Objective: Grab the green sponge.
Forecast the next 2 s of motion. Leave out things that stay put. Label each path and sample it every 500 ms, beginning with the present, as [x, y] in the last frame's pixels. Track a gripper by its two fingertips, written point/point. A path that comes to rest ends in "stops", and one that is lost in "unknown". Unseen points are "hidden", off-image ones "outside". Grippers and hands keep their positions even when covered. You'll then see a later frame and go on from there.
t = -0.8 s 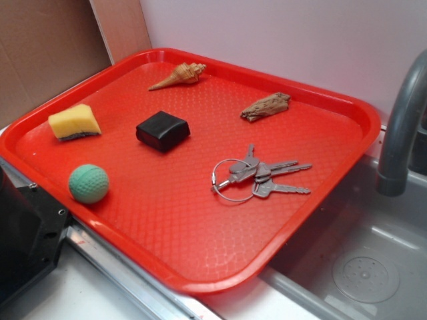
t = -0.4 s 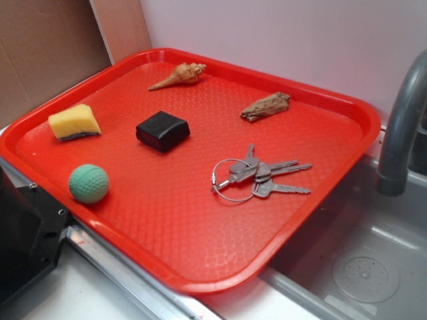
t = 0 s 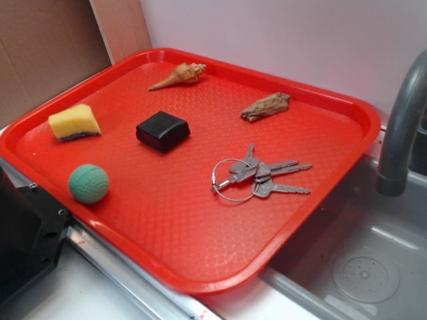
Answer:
yellow and green sponge: [75, 123] [75, 123] [75, 123] [66, 121] [60, 120]
robot's right gripper: outside [98, 29]/[94, 45] [91, 80]/[87, 102] [93, 112]/[93, 137] [82, 127]/[82, 144]

